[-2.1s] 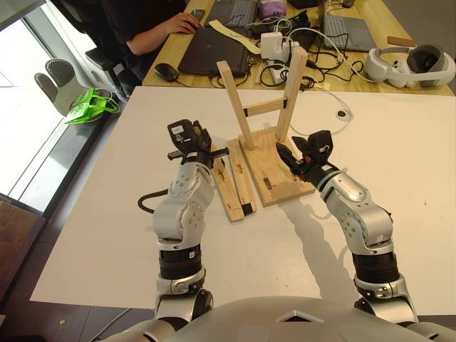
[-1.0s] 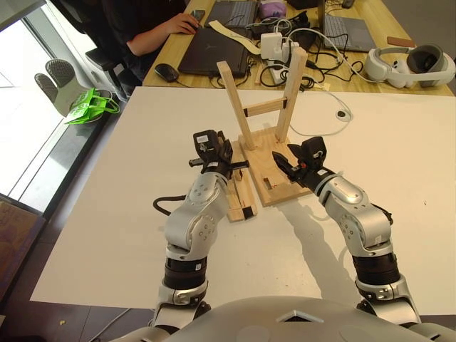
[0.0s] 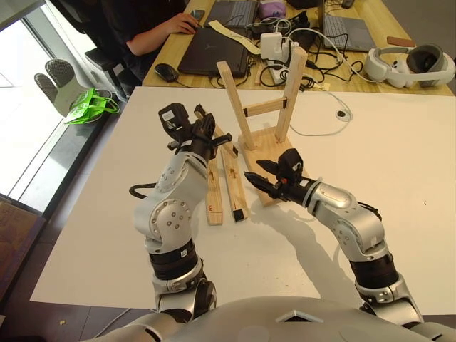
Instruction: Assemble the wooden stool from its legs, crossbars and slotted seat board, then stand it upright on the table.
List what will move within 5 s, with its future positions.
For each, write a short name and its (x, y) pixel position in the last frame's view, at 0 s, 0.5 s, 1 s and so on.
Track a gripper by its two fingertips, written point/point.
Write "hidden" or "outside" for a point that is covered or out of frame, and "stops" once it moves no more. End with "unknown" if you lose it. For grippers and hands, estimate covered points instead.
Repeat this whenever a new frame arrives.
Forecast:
wooden leg with black taped tip: (234, 181) (234, 181) (234, 181) (234, 181) (231, 180) (228, 179) (225, 179) (225, 179) (226, 180) (220, 181) (215, 179)
wooden crossbar with black taped ends: (217, 132) (235, 140) (243, 148) (222, 148) (217, 150) (213, 153) (210, 156) (211, 158) (213, 159) (212, 161) (209, 158)
slotted wooden leg marked 3: (214, 186) (214, 186) (214, 186) (214, 186) (213, 186) (212, 185) (212, 185) (212, 185) (212, 185) (206, 185) (199, 184)
left gripper: (202, 118)/(210, 113) (225, 129)/(234, 125) (234, 133)/(243, 133) (209, 136)/(218, 135) (204, 138)/(213, 137) (199, 140)/(208, 138) (196, 143)/(205, 141) (199, 148)/(207, 146) (203, 148)/(212, 147) (206, 149)/(215, 149) (202, 145)/(212, 145)
right gripper: (244, 172)/(256, 162) (234, 161)/(248, 149) (242, 160)/(255, 148) (261, 177)/(270, 162) (263, 175)/(272, 161) (264, 172)/(275, 160) (265, 170)/(276, 159) stops

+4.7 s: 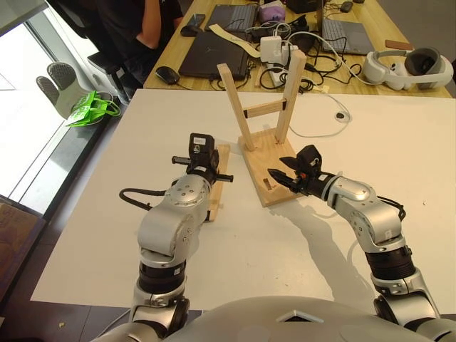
wooden leg with black taped tip: (217, 182) (214, 177) (214, 176) (214, 176) (215, 177) (215, 176) (214, 176) (221, 172) (227, 165) (228, 159) (230, 152)
wooden crossbar with black taped ends: (211, 162) (207, 155) (209, 154) hidden hidden hidden (206, 155) (202, 166) (200, 171) (203, 169) (206, 166)
left gripper: (207, 149)/(216, 150) (199, 143)/(209, 143) (192, 155)/(217, 156) (193, 135)/(218, 135) (194, 115)/(219, 115) (187, 111)/(213, 110) (179, 111)/(205, 110) (154, 125)/(181, 124) (134, 125)/(163, 124) (126, 110)/(158, 109) (117, 95)/(153, 94)
right gripper: (267, 169)/(279, 158) (268, 169)/(279, 158) (267, 168)/(279, 157) (266, 162)/(278, 152) (264, 156)/(277, 146) (264, 154)/(277, 144) (265, 153)/(278, 144) (266, 153)/(279, 144) (261, 157)/(273, 149) (252, 163)/(262, 156) (242, 170)/(251, 164)

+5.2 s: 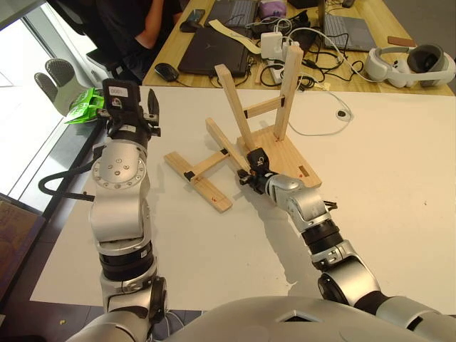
wooden leg with black taped tip: (230, 150) (223, 97) (258, 58) (279, 52) (273, 62) (267, 71) (269, 90) (276, 116) (282, 143) (295, 154) (294, 160)
wooden crossbar with black taped ends: (207, 165) (192, 110) (236, 40) (275, 21) (287, 42) (299, 62) (304, 101) (302, 153) (301, 204) (309, 224) (312, 225)
left gripper: (114, 89)/(151, 88) (31, 42)/(76, 35) (139, 65)/(166, 58) (232, 92)/(250, 89) (243, 95)/(264, 94) (255, 98)/(279, 99) (262, 115)/(285, 119) (267, 142)/(284, 151) (272, 168)/(283, 182) (280, 179)/(290, 194) (280, 182)/(291, 198)
right gripper: (239, 173)/(247, 167) (228, 132)/(240, 129) (256, 93)/(269, 94) (276, 89)/(289, 91) (277, 108)/(290, 109) (278, 126)/(292, 127) (288, 127)/(294, 127) (305, 117)/(297, 114) (322, 108)/(300, 102) (297, 145)/(302, 135) (288, 149)/(300, 140)

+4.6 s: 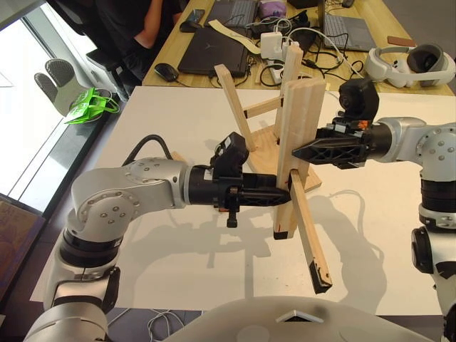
wooden seat board with two joined legs: (272, 139) (272, 139) (272, 139) (272, 139) (272, 139) (272, 139) (273, 139) (263, 142) (252, 145) (252, 142) (254, 138)
wooden leg with black taped tip: (297, 157) (294, 161) (294, 157) (329, 144) (354, 135) (349, 132) (348, 131) (331, 135) (315, 140) stops
wooden crossbar with black taped ends: (310, 228) (313, 224) (313, 211) (321, 170) (326, 139) (321, 135) (318, 141) (301, 153) (284, 164) (281, 162) (282, 156)
left gripper: (281, 181)/(291, 197) (280, 182)/(291, 198) (276, 177)/(287, 195) (249, 159)/(263, 170) (232, 133)/(250, 134) (237, 131)/(256, 133) (236, 128)/(256, 130) (233, 126)/(253, 128) (231, 123)/(251, 127) (228, 121)/(249, 124) (226, 119)/(247, 122)
right gripper: (291, 152)/(303, 142) (287, 148)/(299, 139) (289, 134)/(300, 128) (332, 120)/(342, 118) (363, 112)/(374, 112) (358, 110)/(368, 111) (353, 113)/(365, 114) (333, 121)/(346, 120) (312, 130)/(328, 125) (310, 130)/(326, 125) (315, 122)/(332, 117)

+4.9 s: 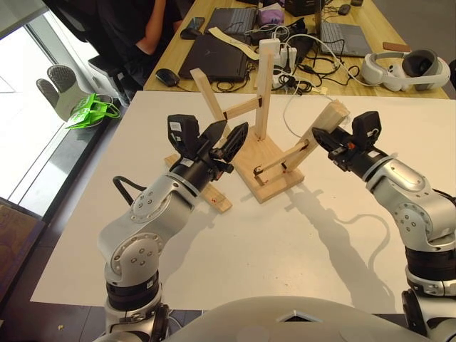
wooden seat board with two joined legs: (254, 139) (257, 135) (261, 131) (265, 128) (270, 126) (269, 122) stops
wooden crossbar with black taped ends: (281, 157) (283, 153) (285, 148) (283, 146) (277, 147) (274, 142) stops
slotted wooden leg marked 3: (198, 183) (198, 183) (198, 182) (198, 182) (198, 183) (198, 182) (198, 182) (198, 182) (200, 177) (204, 172) (211, 168)
left gripper: (227, 120)/(247, 123) (224, 119)/(245, 121) (222, 118)/(243, 120) (221, 117)/(242, 120) (213, 122)/(233, 123) (165, 144)/(186, 139) (133, 140)/(153, 133) (141, 128)/(161, 120) (144, 125)/(164, 115) (142, 123)/(162, 112) (146, 131)/(163, 120)
right gripper: (312, 128)/(328, 124) (327, 95)/(345, 91) (342, 61)/(361, 58) (342, 50)/(359, 48) (330, 59)/(342, 56) (368, 10)/(379, 9) (252, 128)/(266, 117) (206, 199)/(221, 183) (211, 200)/(225, 188) (220, 187)/(233, 178) (225, 175)/(241, 165)

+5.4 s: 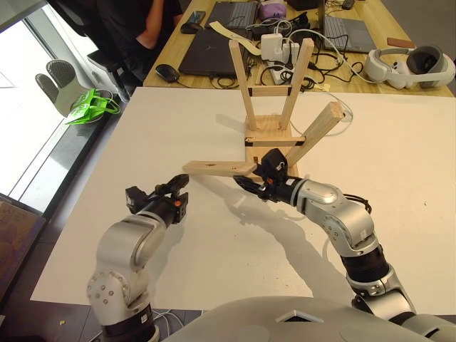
slotted wooden leg marked 3: (219, 169) (214, 170) (217, 174) (218, 174) (219, 174) (219, 173) (219, 174) (218, 175) (217, 173) (215, 171) (209, 152)
left gripper: (178, 177)/(188, 175) (180, 183)/(192, 177) (175, 172)/(184, 162) (172, 169)/(181, 159) (168, 166)/(175, 156) (173, 169)/(182, 161) (178, 174)/(187, 166) (183, 178)/(192, 170) (175, 173)/(183, 164) (167, 167)/(175, 158) (167, 136)/(176, 125)
right gripper: (233, 177)/(249, 167) (227, 177)/(244, 167) (229, 182)/(247, 171) (230, 183)/(248, 171) (232, 183)/(250, 171) (233, 182)/(251, 171) (232, 183)/(250, 171) (232, 183)/(249, 172) (229, 183)/(244, 169) (227, 183)/(238, 166) (220, 199)/(233, 173)

